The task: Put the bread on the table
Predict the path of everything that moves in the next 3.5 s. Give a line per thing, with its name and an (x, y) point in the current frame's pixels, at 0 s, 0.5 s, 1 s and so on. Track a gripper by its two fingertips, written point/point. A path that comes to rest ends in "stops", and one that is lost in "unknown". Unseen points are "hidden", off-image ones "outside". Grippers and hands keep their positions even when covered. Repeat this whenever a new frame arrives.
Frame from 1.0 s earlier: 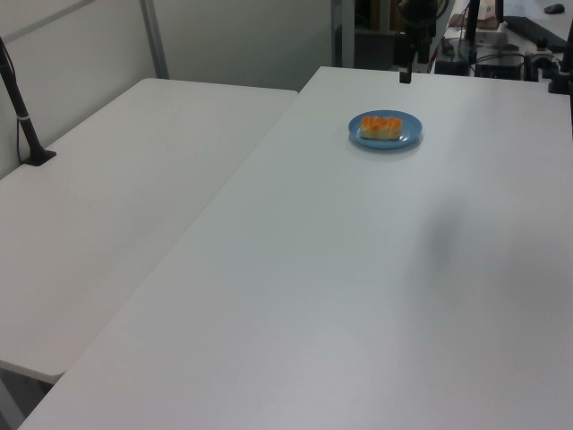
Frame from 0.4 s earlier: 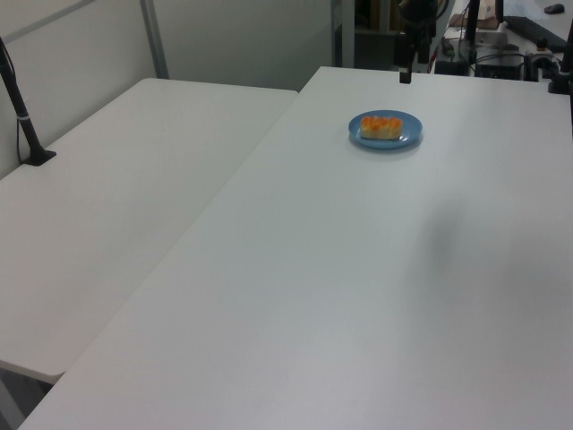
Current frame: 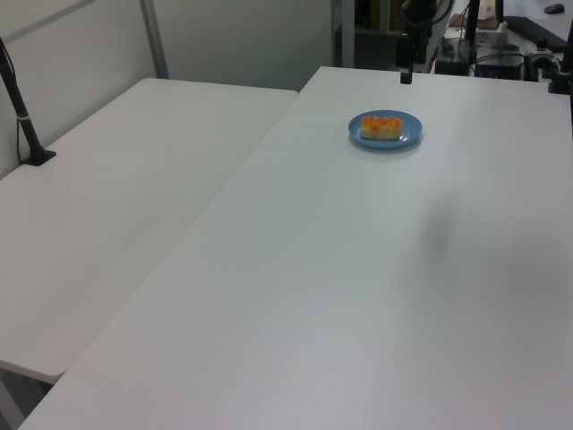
golden bread loaf: (381, 128) (381, 128) (381, 128) (381, 128) (381, 126) (367, 121) (347, 169) (349, 176)
gripper: (420, 64)/(407, 83) (404, 77)/(394, 95) (394, 102)/(383, 120) (390, 115)/(380, 133) (382, 127)/(377, 135) (366, 121)/(362, 129) (349, 168)/(343, 178) (357, 151)/(345, 173)

